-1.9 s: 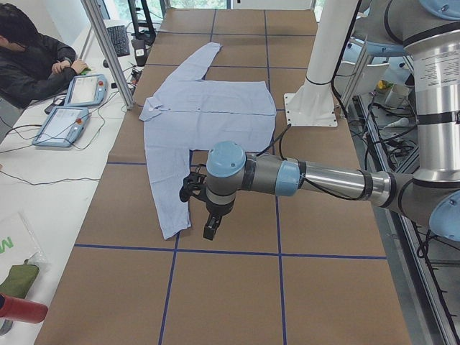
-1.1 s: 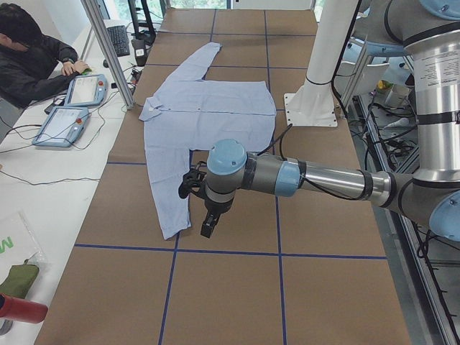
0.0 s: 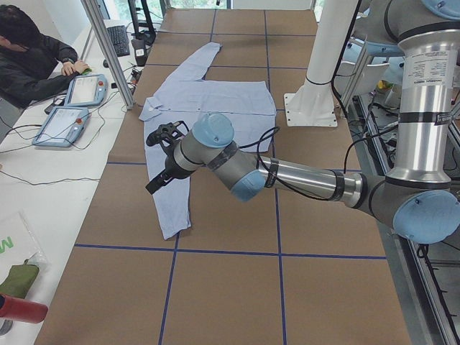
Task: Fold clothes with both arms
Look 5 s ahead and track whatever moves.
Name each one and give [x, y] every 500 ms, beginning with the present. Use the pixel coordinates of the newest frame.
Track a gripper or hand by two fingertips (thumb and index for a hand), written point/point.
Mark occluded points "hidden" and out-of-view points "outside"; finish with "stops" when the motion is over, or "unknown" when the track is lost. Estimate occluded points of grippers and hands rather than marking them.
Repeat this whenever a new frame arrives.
robot's right gripper: [217, 7]/[216, 1] [213, 29]/[214, 24] [212, 41]/[215, 37] [215, 46]/[218, 41] [217, 47]/[219, 44] [217, 47]/[219, 44] [218, 48]/[219, 46] [217, 47]/[217, 46] [200, 46]/[200, 46] [182, 56]/[182, 56] [181, 80]/[181, 80]

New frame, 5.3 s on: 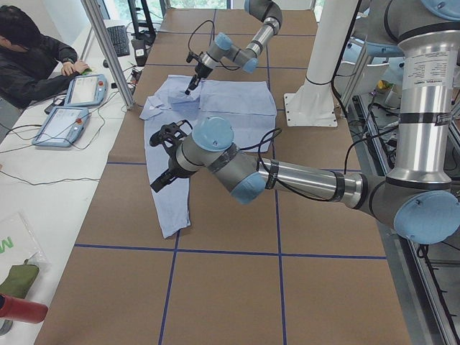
robot's left gripper: [157, 187]/[178, 171] [158, 188]/[179, 172] [159, 194]/[179, 177] [159, 211]/[179, 195] [160, 225]/[175, 207] [164, 229]/[176, 211] [175, 229]/[183, 213] [179, 231]/[186, 216] [181, 227]/[184, 218] [182, 222]/[182, 222] [182, 204]/[182, 203]
robot's right gripper: [186, 95]/[186, 95] [193, 106]/[194, 103] [187, 97]/[191, 85] [173, 61]/[176, 51] [183, 25]/[182, 17] [193, 16]/[191, 9] stops

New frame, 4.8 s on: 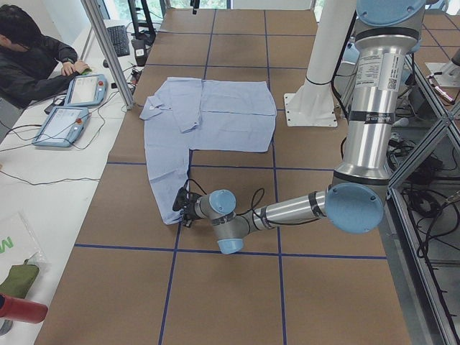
light blue shirt: [199, 129] [200, 125] [203, 121] [205, 117] [207, 116] stops
human hand on the left: [72, 66]/[70, 75] [56, 67]/[59, 73] [38, 56]/[38, 62] [25, 47]/[21, 52] [25, 46]/[21, 52] [26, 43]/[21, 48] [27, 37]/[22, 42] [25, 32]/[21, 39] [38, 40]/[36, 47] [53, 51]/[55, 57] [64, 58]/[68, 65]
robot's left gripper: [182, 213]/[182, 213] [175, 173]/[175, 173] [168, 120]/[168, 120] [179, 93]/[179, 93] [193, 82]/[193, 81] [205, 84]/[205, 83] [211, 86]/[215, 79] [215, 94]/[224, 82] [223, 110]/[233, 99] [241, 130]/[247, 115] [253, 141]/[256, 126]
robot's right gripper: [194, 15]/[192, 8] [195, 16]/[192, 8] [195, 16]/[192, 8] [195, 16]/[192, 8] [195, 16]/[193, 8] [195, 16]/[193, 8] [196, 17]/[194, 10] [209, 34]/[209, 27] [237, 57]/[238, 49] [251, 63]/[252, 57] [252, 61]/[253, 56]

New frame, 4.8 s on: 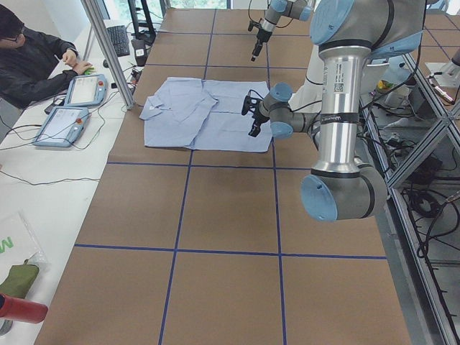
human hand on the left: [64, 58]/[68, 65] outside outside outside [72, 69]/[78, 74] stops
human hand on the right: [86, 64]/[93, 66] [82, 63]/[90, 62] [73, 60]/[80, 56] [50, 54]/[55, 47] [27, 47]/[30, 39] [17, 44]/[20, 35] stops
robot's left gripper: [252, 137]/[255, 122] [254, 147]/[256, 133] [257, 149]/[259, 137] [260, 150]/[261, 141] [260, 151]/[261, 143] [261, 153]/[261, 144] [262, 153]/[262, 145] [263, 150]/[263, 149] [264, 145]/[264, 144] [264, 138]/[264, 138] [265, 137]/[265, 136]
robot's right gripper: [252, 62]/[253, 56] [252, 62]/[253, 56] [252, 62]/[253, 56] [252, 62]/[253, 56] [253, 62]/[253, 56] [253, 62]/[253, 56] [253, 62]/[254, 56] [253, 62]/[254, 56] [253, 62]/[254, 56] [255, 65]/[259, 60] [260, 76]/[265, 70]

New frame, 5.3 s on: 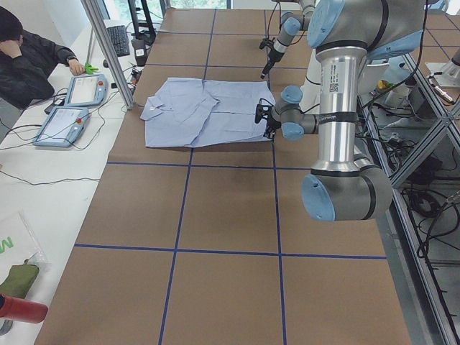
light blue shirt: [208, 113] [208, 113] [208, 113] [208, 113] [208, 113] [208, 113] [208, 113] [211, 112] [217, 109] [223, 107] [219, 108]
robot's left gripper: [265, 136]/[265, 136] [265, 135]/[265, 135] [265, 135]/[265, 135] [265, 135]/[265, 135] [265, 135]/[265, 135] [265, 134]/[266, 134] [266, 133]/[266, 133] [266, 131]/[266, 130] [278, 109]/[278, 109] [278, 99]/[278, 99] [245, 106]/[245, 106]
robot's right gripper: [262, 79]/[266, 74] [263, 82]/[266, 77] [264, 84]/[267, 80] [264, 85]/[266, 81] [264, 85]/[266, 81] [264, 85]/[266, 81] [265, 84]/[265, 83] [263, 78]/[264, 78] [270, 50]/[270, 50] [267, 43]/[267, 43] [242, 47]/[242, 47]

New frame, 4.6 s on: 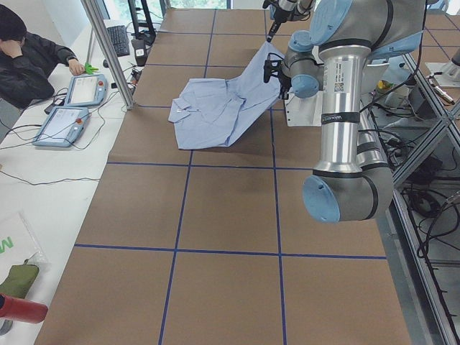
light blue shirt: [224, 106] [218, 108] [212, 111] [207, 113] [203, 112] [201, 113] stops
robot's left gripper: [275, 100]/[275, 100] [240, 106]/[240, 105] [207, 109]/[207, 109] [186, 122]/[186, 122] [177, 116]/[177, 115] [173, 127]/[173, 127] [174, 136]/[176, 132] [193, 135]/[201, 122] [220, 140]/[226, 127] [224, 147]/[229, 133] [223, 151]/[228, 137]
robot's right gripper: [265, 43]/[265, 43] [238, 48]/[239, 47] [210, 53]/[210, 53] [190, 69]/[190, 69] [179, 59]/[179, 59] [186, 68]/[186, 68] [188, 75]/[190, 72] [187, 67]/[191, 60] stops

